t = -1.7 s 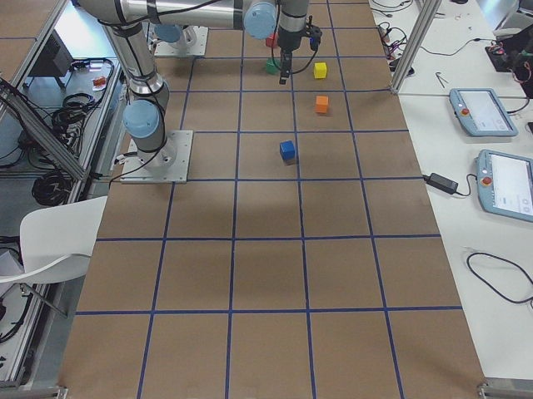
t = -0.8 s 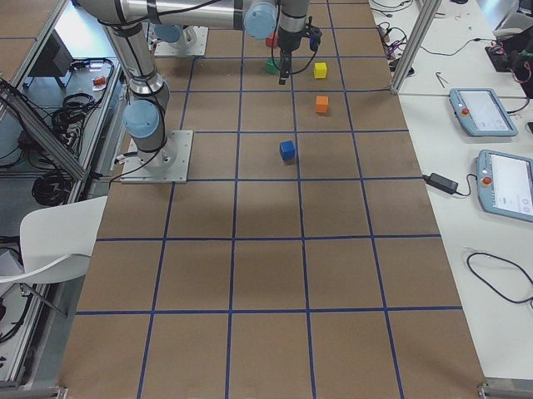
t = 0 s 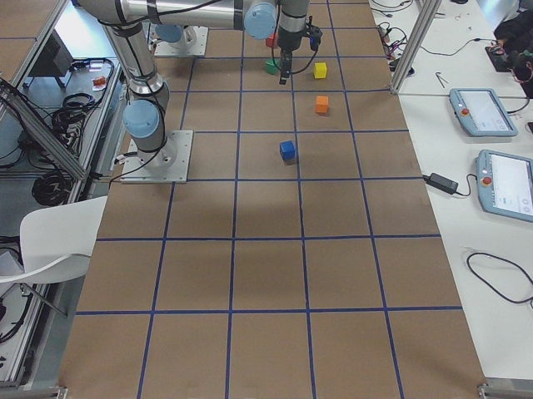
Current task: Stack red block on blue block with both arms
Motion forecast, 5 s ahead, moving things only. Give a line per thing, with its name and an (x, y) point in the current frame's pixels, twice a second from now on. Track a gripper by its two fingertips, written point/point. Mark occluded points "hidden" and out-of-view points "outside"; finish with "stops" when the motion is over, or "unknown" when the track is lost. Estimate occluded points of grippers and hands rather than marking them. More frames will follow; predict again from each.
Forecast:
red block: (272, 40) (272, 40) (272, 40) hidden hidden hidden hidden hidden hidden (291, 88) (291, 88)

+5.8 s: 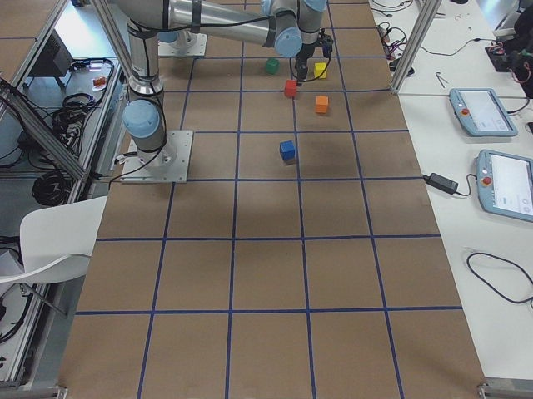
red block: (291, 88) (291, 88) (291, 88) (291, 87) (292, 84) (293, 81) (293, 90) (292, 104) (292, 119) (291, 127) (290, 134)
robot gripper: (299, 86)/(300, 80) (298, 88)/(297, 81) (296, 90)/(294, 83) (296, 90)/(293, 84) (296, 87)/(294, 81) (296, 85)/(295, 78) (297, 95)/(295, 88) (298, 109)/(295, 102) (299, 124)/(295, 116) (299, 133)/(294, 125) (297, 139)/(292, 131)

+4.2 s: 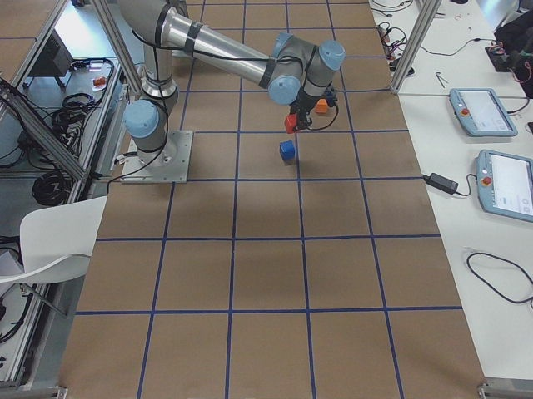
red block: (291, 123) (291, 129) (290, 136) (290, 139) stops
robot gripper: (300, 128)/(295, 121) (298, 135)/(293, 127) (296, 141)/(291, 133) (295, 145)/(290, 137) (295, 145)/(290, 138) (294, 146)/(289, 138) (293, 147)/(288, 139) (292, 148)/(286, 139) (296, 147)/(287, 135) (299, 138)/(292, 125) (306, 119)/(302, 109)

